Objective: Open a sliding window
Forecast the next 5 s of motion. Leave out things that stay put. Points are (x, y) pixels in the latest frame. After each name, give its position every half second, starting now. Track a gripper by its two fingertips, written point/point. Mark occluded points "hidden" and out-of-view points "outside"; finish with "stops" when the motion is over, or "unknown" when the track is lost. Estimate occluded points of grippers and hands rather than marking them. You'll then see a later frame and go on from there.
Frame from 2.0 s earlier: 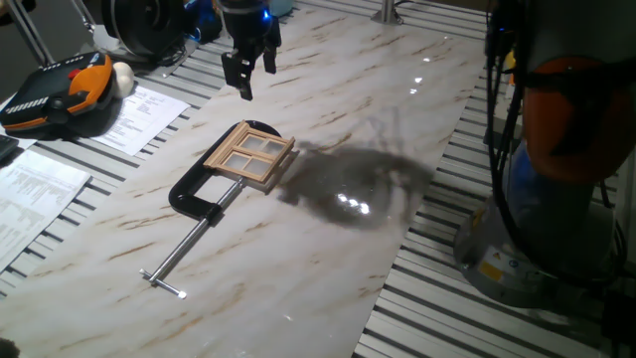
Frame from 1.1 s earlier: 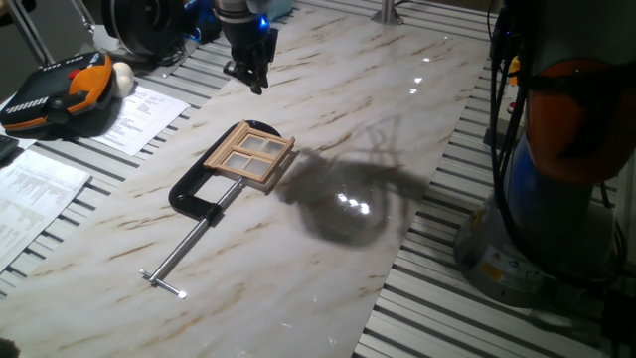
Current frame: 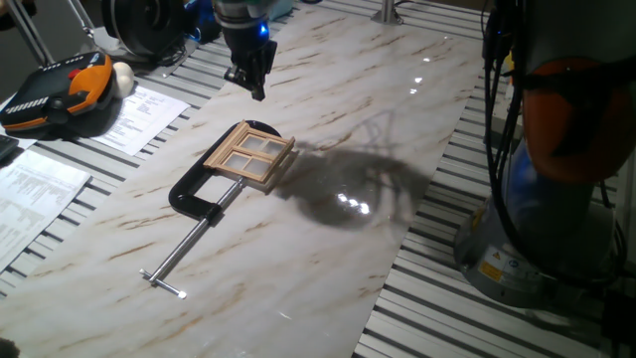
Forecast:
gripper: (257, 97)/(257, 97) (258, 108)/(258, 108) (256, 123)/(256, 123) (255, 133)/(255, 133) (254, 141)/(254, 141) (255, 147)/(255, 147) (255, 151)/(255, 151) (254, 154)/(254, 154) (253, 154)/(253, 154) (250, 156)/(250, 156) (248, 157)/(248, 157)

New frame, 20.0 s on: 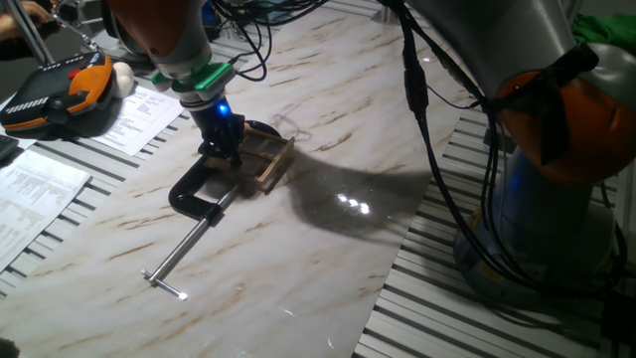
gripper: (234, 161)/(234, 161) (236, 158)/(236, 158) (246, 154)/(246, 154) (253, 159)/(253, 159) (256, 161)/(256, 161) (259, 163)/(259, 163) stops

